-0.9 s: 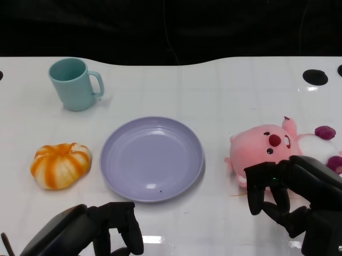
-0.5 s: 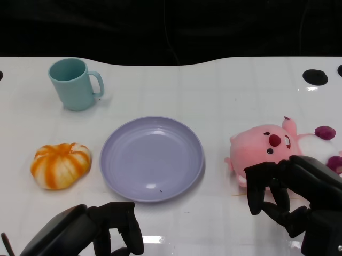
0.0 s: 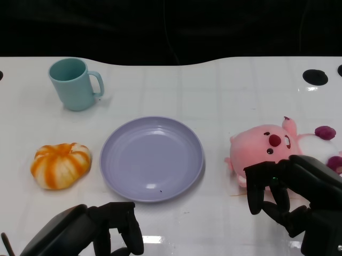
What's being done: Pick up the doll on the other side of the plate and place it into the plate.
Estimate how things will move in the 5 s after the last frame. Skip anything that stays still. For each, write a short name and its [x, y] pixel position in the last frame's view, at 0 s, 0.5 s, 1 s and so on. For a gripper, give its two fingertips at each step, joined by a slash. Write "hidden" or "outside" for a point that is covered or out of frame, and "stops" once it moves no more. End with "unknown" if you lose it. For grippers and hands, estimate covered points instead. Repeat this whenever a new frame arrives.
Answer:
pink plush doll: [283, 156] [283, 156] [283, 156] [283, 156] [283, 156] [283, 156] [281, 156] [280, 155] [278, 155] [242, 141] [207, 126]
left gripper: [127, 250]/[139, 253] [127, 249]/[139, 253] [127, 249]/[138, 253] [126, 250]/[137, 254] [127, 250]/[138, 254] [128, 251]/[139, 255] [129, 250]/[140, 255] [129, 250]/[140, 254] [129, 249]/[141, 253] [132, 252]/[144, 254] [136, 254]/[148, 255]
right gripper: [263, 204]/[255, 213] [256, 200]/[243, 200] [247, 191]/[222, 155] [257, 182]/[234, 115] [263, 171]/[241, 116] [269, 161]/[248, 117] [265, 161]/[245, 122] [261, 162]/[242, 127] [256, 163]/[238, 133] [222, 153]/[205, 121] [188, 143]/[172, 109]

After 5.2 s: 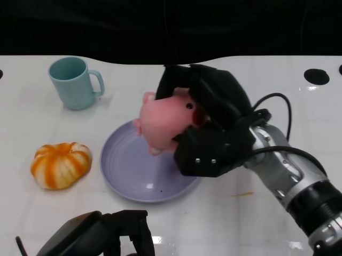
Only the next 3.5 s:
pink plush doll: [192, 121] [169, 128] [154, 141] [153, 148] stops
left gripper: [137, 255]/[149, 255] [141, 255]/[153, 255] [142, 255]/[154, 255] [142, 255]/[154, 255] [142, 253]/[154, 255] [141, 249]/[153, 255] [138, 248]/[151, 254] [136, 248]/[148, 253]
right gripper: [174, 139]/[158, 104] [153, 146]/[133, 110] [139, 159]/[112, 105] [146, 156]/[120, 94] [175, 164]/[144, 100] [221, 177]/[196, 146] [253, 192]/[237, 194] [271, 203]/[262, 213]

